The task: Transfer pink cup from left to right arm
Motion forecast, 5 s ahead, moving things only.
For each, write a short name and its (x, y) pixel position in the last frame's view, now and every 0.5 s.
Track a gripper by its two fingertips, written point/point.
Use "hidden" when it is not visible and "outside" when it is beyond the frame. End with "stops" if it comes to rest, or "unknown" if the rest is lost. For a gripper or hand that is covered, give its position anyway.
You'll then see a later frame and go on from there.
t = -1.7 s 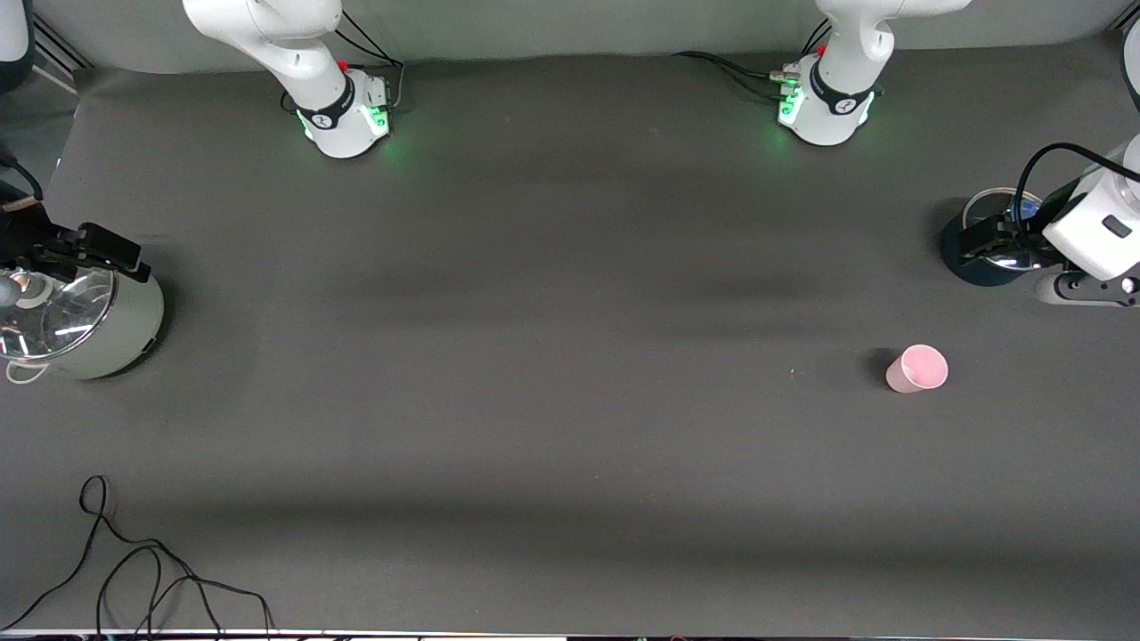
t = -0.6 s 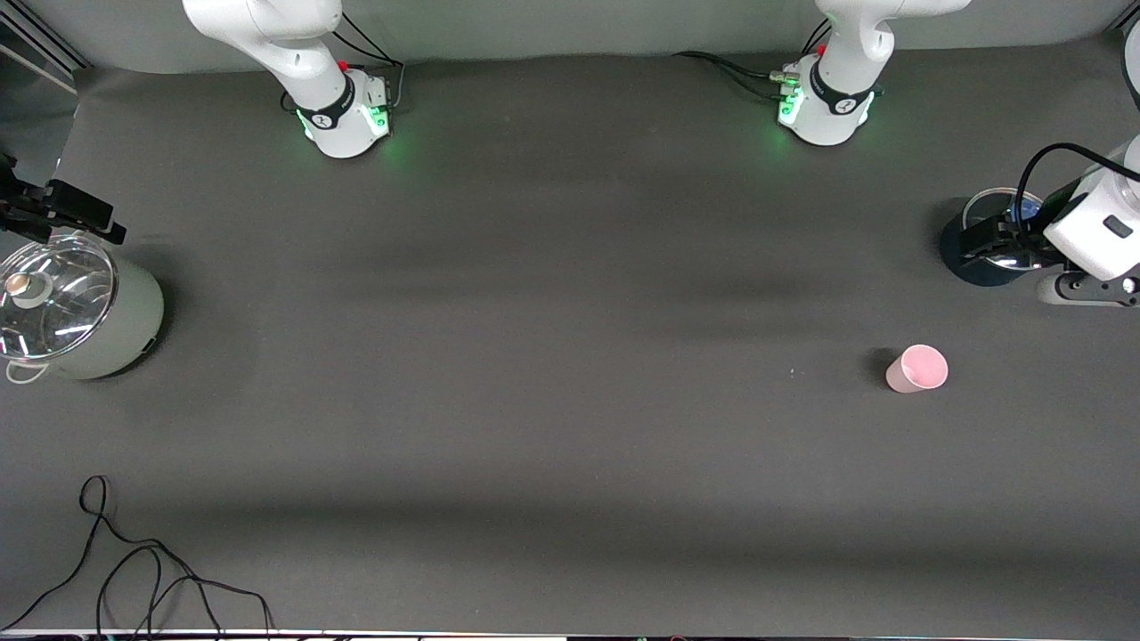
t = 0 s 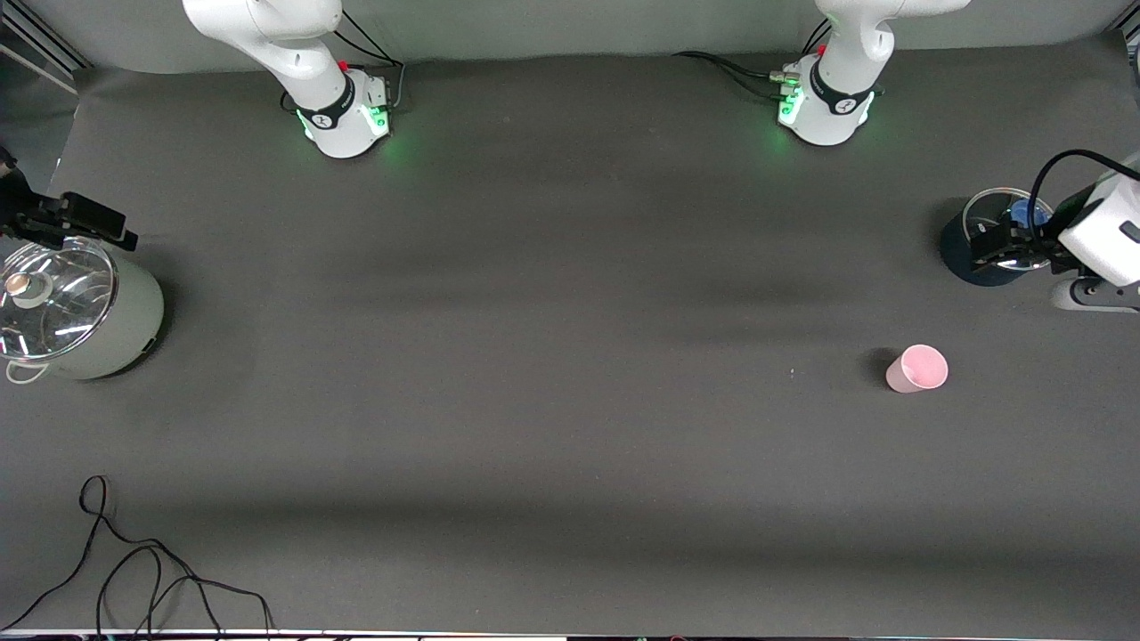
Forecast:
robot's left gripper: (976, 264)/(1051, 267) (980, 300)/(1051, 305) (1010, 308)/(1076, 334) (1022, 321)/(1068, 362) (987, 338)/(1011, 384) (956, 348)/(973, 396) (937, 341)/(950, 389) (920, 343)/(932, 390) (904, 345)/(916, 392) (897, 346)/(908, 393) (892, 353)/(901, 394)

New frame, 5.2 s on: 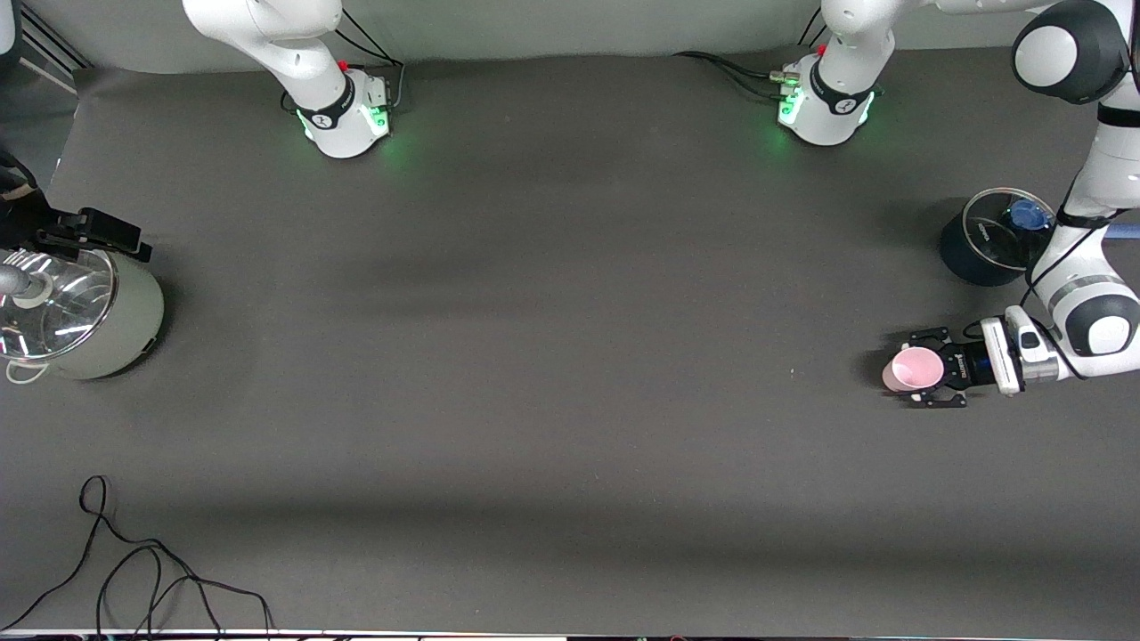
pink cup: (912, 370) (868, 401) (791, 441) (695, 468) (599, 458) (495, 396) (427, 337) (416, 327) (410, 322) (412, 326) (419, 332)
robot's left gripper: (888, 360)/(896, 393) (852, 381)/(858, 418) (749, 434)/(761, 473) (670, 466)/(690, 506) (562, 453)/(591, 490) (460, 388)/(488, 429) (399, 334)/(425, 373) (388, 324)/(414, 361) (389, 326)/(415, 363) (391, 328)/(417, 365) (399, 338)/(427, 374)
robot's right gripper: (80, 255)/(146, 255) (79, 255)/(146, 255) (79, 254)/(146, 255) (78, 254)/(145, 255) (66, 253)/(134, 253) (82, 259)/(148, 256) (180, 289)/(247, 291) (267, 269)/(331, 287) (299, 273)/(369, 277) (306, 293)/(377, 286) (318, 326)/(388, 318)

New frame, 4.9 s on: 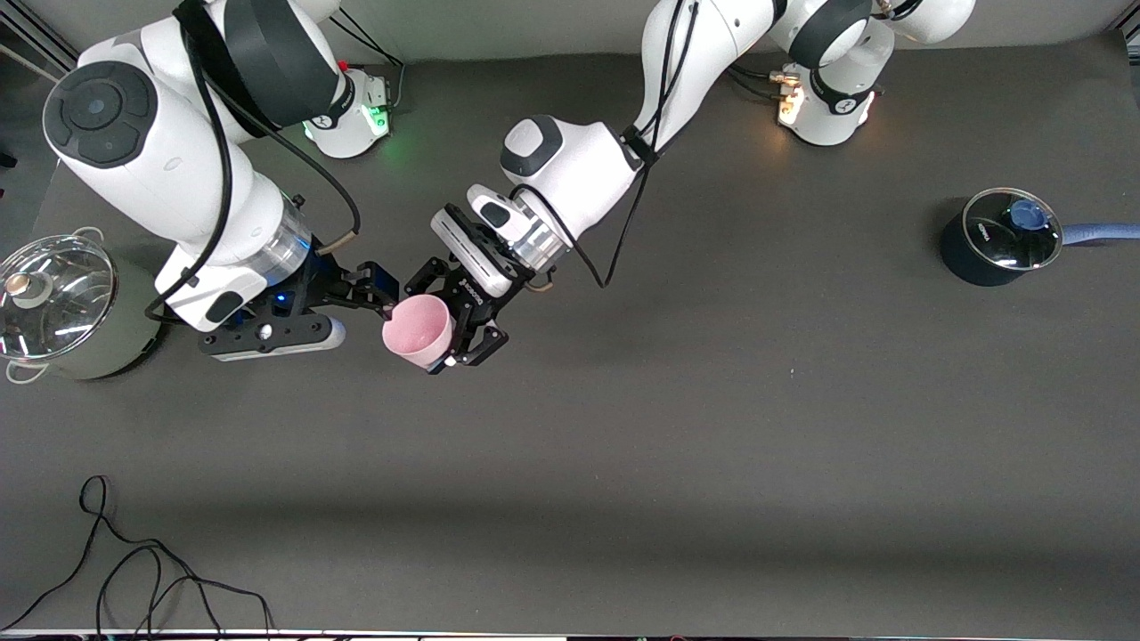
pink cup: (419, 331) (420, 333) (421, 333) (422, 333) (422, 331) (421, 327) (410, 328) (362, 350) (296, 373) (196, 388) (189, 419)
robot's left gripper: (398, 337)/(426, 373) (401, 340)/(429, 375) (400, 340)/(429, 375) (402, 341)/(431, 376) (402, 341)/(430, 376) (400, 334)/(430, 366) (399, 333)/(429, 366) (398, 323)/(442, 369) (407, 333)/(455, 378) (465, 405)/(512, 456) (578, 418)/(615, 490)
robot's right gripper: (317, 323)/(387, 315) (320, 330)/(390, 322) (319, 331)/(389, 326) (330, 326)/(398, 323) (339, 341)/(405, 340) (380, 338)/(400, 337) (393, 334)/(397, 334) (370, 344)/(373, 344) (261, 383)/(264, 382) (163, 398)/(166, 397) (159, 433)/(162, 432)

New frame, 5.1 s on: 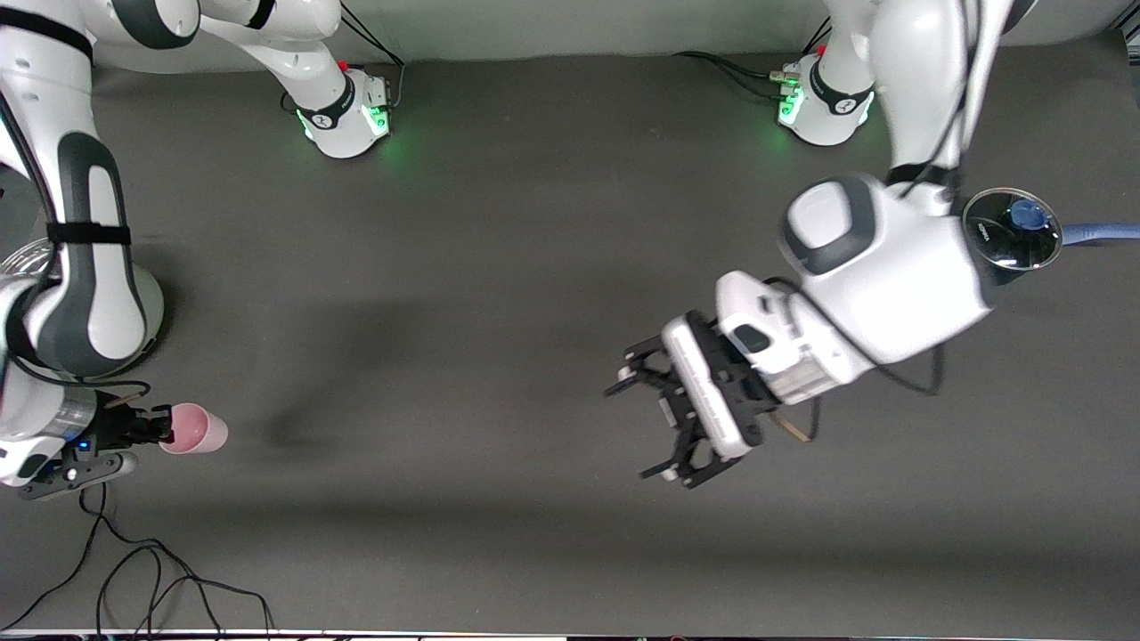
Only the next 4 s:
robot's left gripper: (611, 396)/(643, 471) (809, 295)/(857, 366) (896, 206)/(971, 251) (882, 210)/(958, 228) (893, 217)/(967, 225) (909, 222)/(986, 228) (927, 246)/(1007, 251) (915, 241)/(995, 247) (909, 241)/(986, 248)
robot's right gripper: (167, 438)/(169, 437) (183, 443)/(185, 442) (182, 447)/(193, 444) (129, 434)/(175, 419) (82, 349)/(145, 333) (92, 264)/(158, 252) (77, 257)/(146, 247) (66, 259)/(135, 260) (59, 259)/(129, 261)

